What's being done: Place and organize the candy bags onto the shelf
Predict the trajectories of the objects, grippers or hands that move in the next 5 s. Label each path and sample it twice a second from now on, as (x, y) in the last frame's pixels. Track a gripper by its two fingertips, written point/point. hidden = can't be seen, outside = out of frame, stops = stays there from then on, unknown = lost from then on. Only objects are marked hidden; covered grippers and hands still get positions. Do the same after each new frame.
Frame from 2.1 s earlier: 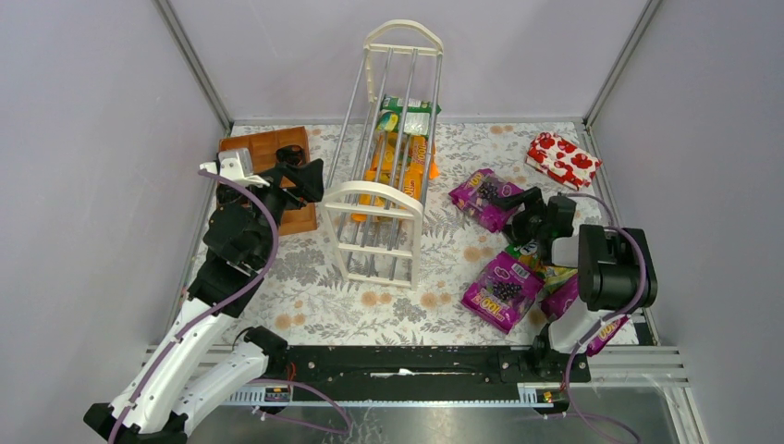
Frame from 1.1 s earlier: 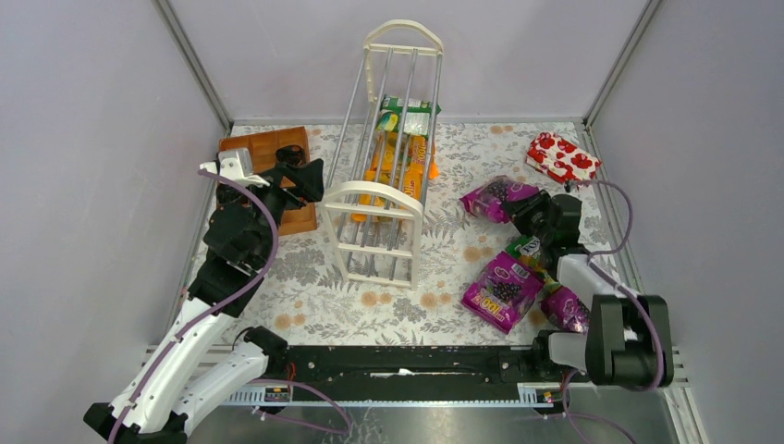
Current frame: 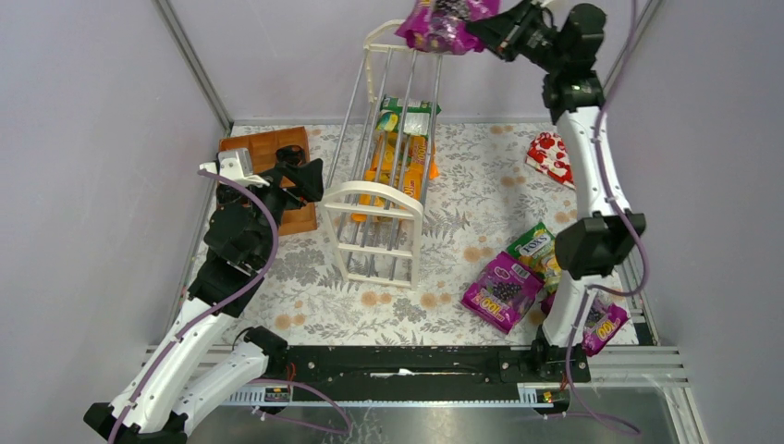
purple candy bag: (446, 23) (392, 52) stops
purple candy bag: (502, 292) (502, 292) (502, 292) (502, 292) (502, 292) (502, 292) (502, 292) (493, 275) (472, 228) (468, 215) (468, 215)
robot's right gripper: (466, 27)/(467, 29) (411, 55)/(412, 58) (410, 54)/(412, 59) (422, 47)/(429, 63) (473, 118)/(499, 128) (486, 254)/(517, 268) (490, 292)/(523, 308) (464, 279)/(485, 302) (441, 218)/(449, 243) (472, 210)/(502, 221) (489, 206)/(515, 221)

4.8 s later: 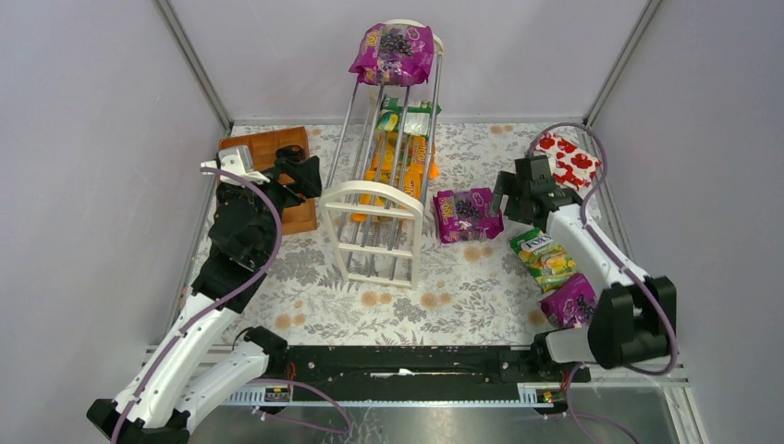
purple candy bag: (468, 215) (468, 215) (460, 216) (458, 217) (492, 198) (502, 135) (442, 59) (371, 90) (379, 98) (385, 100) (387, 102)
robot's right gripper: (496, 210)/(530, 219) (486, 203)/(502, 222) (476, 205)/(482, 220) (475, 217)/(477, 221) (502, 214)/(505, 217) (528, 142)/(530, 144) (442, 38)/(442, 40) (396, 81)/(395, 83) (404, 90)/(404, 92) (419, 86)/(420, 100) (496, 161)/(527, 169)

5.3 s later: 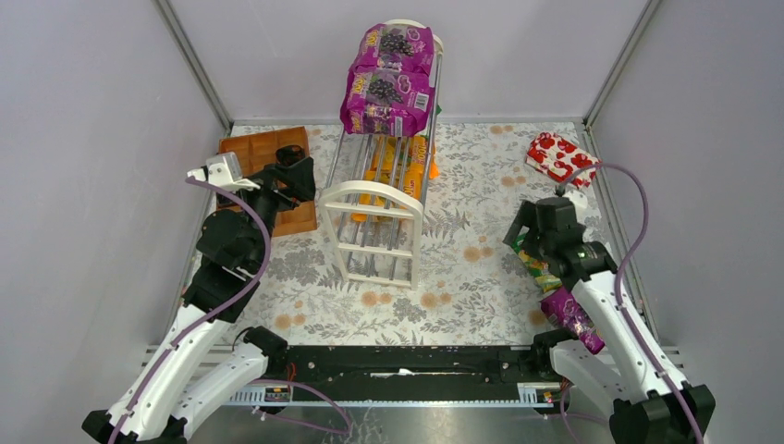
green and yellow candy bag: (546, 256) (546, 256) (537, 253) (513, 245) (509, 240) (504, 234) (505, 231) (504, 231) (491, 232) (484, 229) (507, 205)
robot's right gripper: (511, 233)/(545, 248) (552, 240)/(577, 267) (522, 244)/(544, 269) (475, 238)/(498, 252) (511, 234)/(535, 254) (476, 232)/(497, 247) (528, 211)/(546, 233) (529, 206)/(538, 228) (506, 215)/(510, 233) (504, 229)/(504, 229) (514, 206)/(514, 206)

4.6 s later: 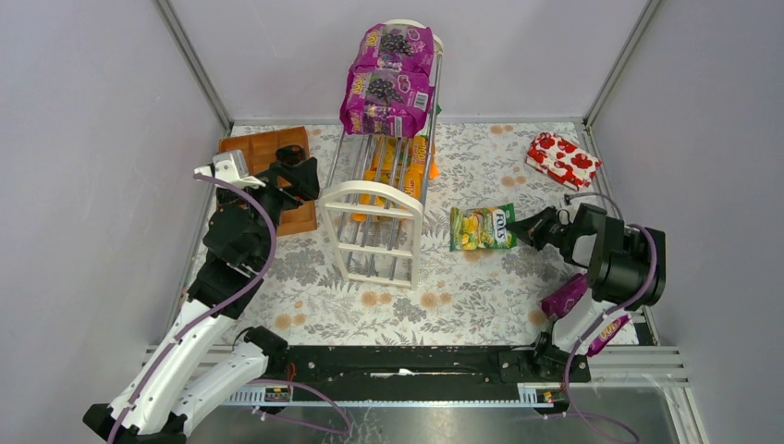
green and yellow candy bag: (483, 228) (513, 199) (458, 151) (427, 164) (443, 171) (466, 173) (459, 211) (459, 237) (461, 236) (474, 221) (461, 179)
robot's right gripper: (505, 226)/(505, 226) (515, 195)/(515, 195) (447, 128)/(447, 128) (439, 165)/(439, 165) (451, 153)/(451, 153) (482, 163)/(482, 163) (472, 207)/(472, 207) (472, 230)/(477, 243) (461, 230)/(464, 237) (477, 217)/(478, 219) (485, 162)/(485, 164)

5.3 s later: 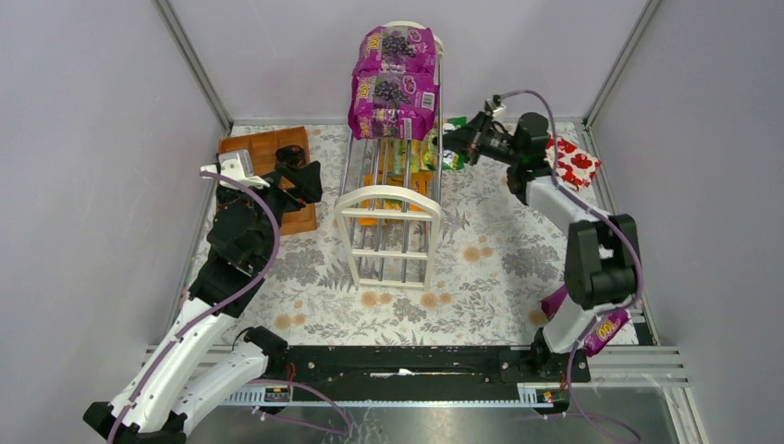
purple candy bag: (584, 314) (584, 314) (584, 314) (584, 314) (584, 314) (584, 314) (584, 314) (582, 312) (536, 275) (488, 235) (483, 244)
green and yellow candy bag: (432, 147) (411, 152) stops
robot's right gripper: (434, 141)/(434, 143) (410, 146)/(410, 148) (411, 147)/(413, 151) (428, 148)/(442, 160) (503, 230)/(535, 241) (564, 256)/(591, 281) (568, 274)/(592, 294) (579, 281)/(580, 282) (521, 246)/(521, 246) (499, 213)/(499, 213) (509, 228)/(518, 242)

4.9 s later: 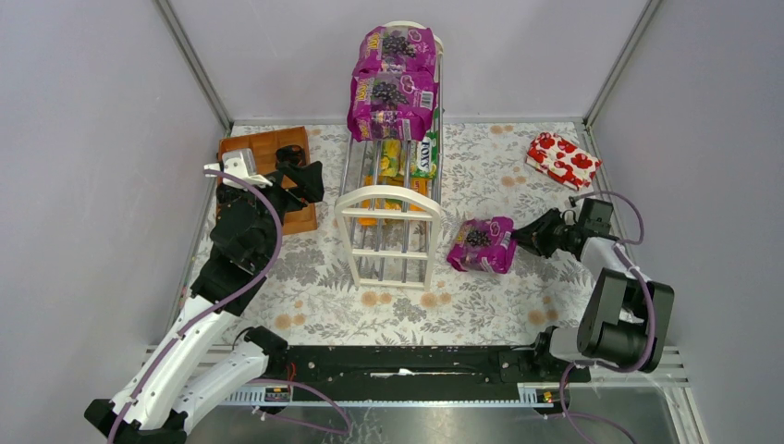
purple candy bag: (483, 244) (483, 244) (478, 242) (477, 242) (497, 220) (520, 119) (403, 100) (379, 139) (384, 155) stops
robot's left gripper: (282, 170)/(318, 161) (283, 170)/(319, 161) (284, 170)/(319, 162) (284, 170)/(320, 162) (285, 170)/(320, 162) (283, 170)/(319, 161) (269, 173)/(304, 159) stops
robot's right gripper: (509, 234)/(511, 239) (504, 230)/(518, 253) (496, 235)/(508, 257) (495, 245)/(497, 250) (507, 226)/(507, 226) (533, 118)/(533, 118) (419, 88)/(419, 88) (371, 144)/(371, 144) (406, 151)/(406, 151) (407, 155)/(407, 155) (415, 158)/(422, 173)

